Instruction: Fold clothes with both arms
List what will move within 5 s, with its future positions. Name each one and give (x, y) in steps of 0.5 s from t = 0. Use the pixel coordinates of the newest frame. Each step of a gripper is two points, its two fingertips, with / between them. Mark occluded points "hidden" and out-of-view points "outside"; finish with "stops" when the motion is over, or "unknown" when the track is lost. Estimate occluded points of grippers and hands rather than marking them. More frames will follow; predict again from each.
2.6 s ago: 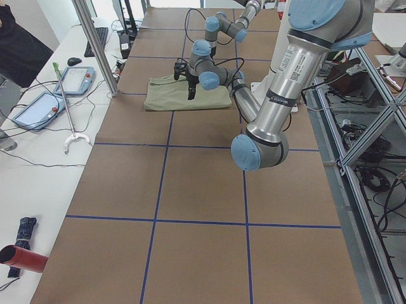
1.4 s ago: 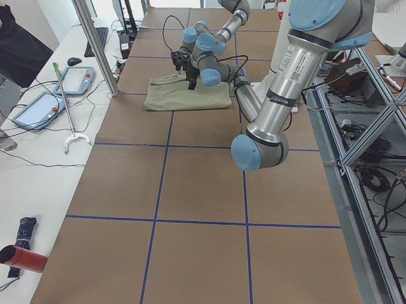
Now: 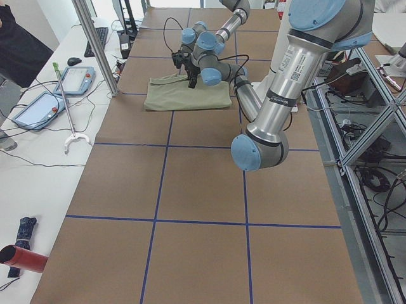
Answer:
robot's right gripper: (189, 80)/(187, 71) (188, 77)/(185, 68) (185, 71)/(182, 62) (179, 72)/(176, 64) (175, 77)/(172, 68) (177, 78)/(173, 69) (176, 77)/(173, 68) (171, 71)/(168, 62) (165, 75)/(162, 65) (162, 84)/(159, 74) (160, 84)/(157, 74)

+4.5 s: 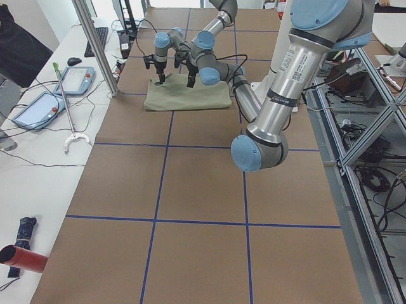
robot's left gripper: (188, 86)/(190, 72) (188, 86)/(190, 72) (188, 86)/(190, 72) (188, 86)/(190, 72) (189, 87)/(191, 72) (197, 90)/(197, 75) (219, 96)/(215, 83) (229, 101)/(223, 90) (232, 107)/(225, 96) stops
robot's right gripper: (162, 84)/(158, 74) (160, 84)/(157, 74) (158, 80)/(156, 70) (155, 71)/(152, 61) (155, 69)/(152, 60) (169, 62)/(167, 54) (186, 55)/(184, 49) (190, 53)/(188, 47) stops

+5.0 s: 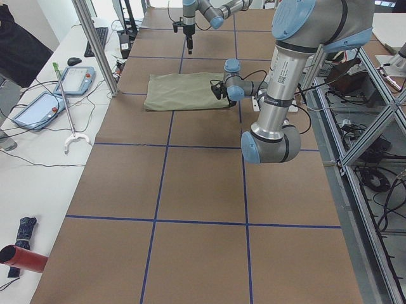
robot's left gripper: (230, 107)/(224, 98) (229, 106)/(225, 101) (228, 105)/(226, 102) (228, 103)/(228, 103) (229, 100)/(229, 99) (232, 99)/(232, 99) (233, 101)/(233, 100) (233, 98)/(233, 98) stops
robot's right gripper: (190, 55)/(189, 49) (191, 55)/(189, 49) (190, 55)/(189, 49) (191, 55)/(190, 49) (198, 61)/(198, 55) (211, 67)/(214, 61) (222, 74)/(226, 68) (223, 78)/(230, 72) (225, 81)/(231, 75) stops

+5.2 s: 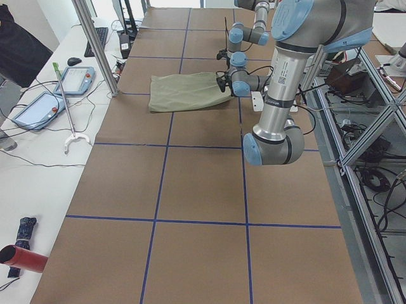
olive green shirt: (190, 92) (191, 91) (193, 92) (195, 92) (197, 93) (198, 93) (199, 94) (199, 94) (197, 94) stops
robot's left gripper: (233, 96)/(233, 96) (233, 96)/(233, 95) (233, 95)/(233, 95) (235, 90)/(235, 90) (243, 82)/(243, 82) (247, 82)/(246, 82) (221, 87)/(221, 87) (206, 89)/(205, 88) (197, 89)/(197, 89) (189, 90)/(189, 90) (185, 94)/(184, 93)
robot's right gripper: (228, 83)/(232, 79) (230, 82)/(230, 81) (228, 81)/(228, 81) (230, 78)/(230, 78) (242, 73)/(242, 73) (238, 72)/(239, 71) (220, 72)/(220, 71) (206, 72)/(206, 72) (196, 73)/(197, 73) (190, 75)/(191, 75) (187, 78)/(187, 78)

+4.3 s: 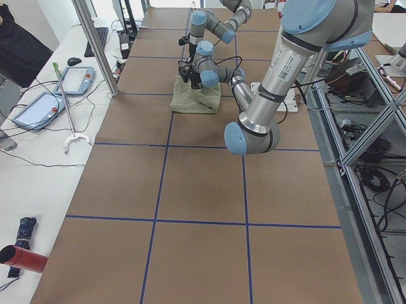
robot's left gripper: (192, 89)/(192, 88) (186, 92)/(186, 92) (183, 95)/(182, 94) (177, 101)/(173, 92) (170, 106)/(166, 93) (159, 120)/(159, 106) (146, 147)/(152, 133) (148, 176)/(160, 161) (150, 184)/(161, 167) (158, 201)/(166, 182) (165, 221)/(173, 200)
robot's right gripper: (193, 73)/(193, 73) (189, 77)/(189, 77) (185, 78)/(186, 77) (179, 78)/(184, 76) (175, 75)/(183, 70) (171, 54)/(176, 48) (174, 27)/(175, 20) (185, 13)/(184, 7) (187, 11)/(187, 5) (193, 7)/(194, 2) (196, 5)/(197, 1)

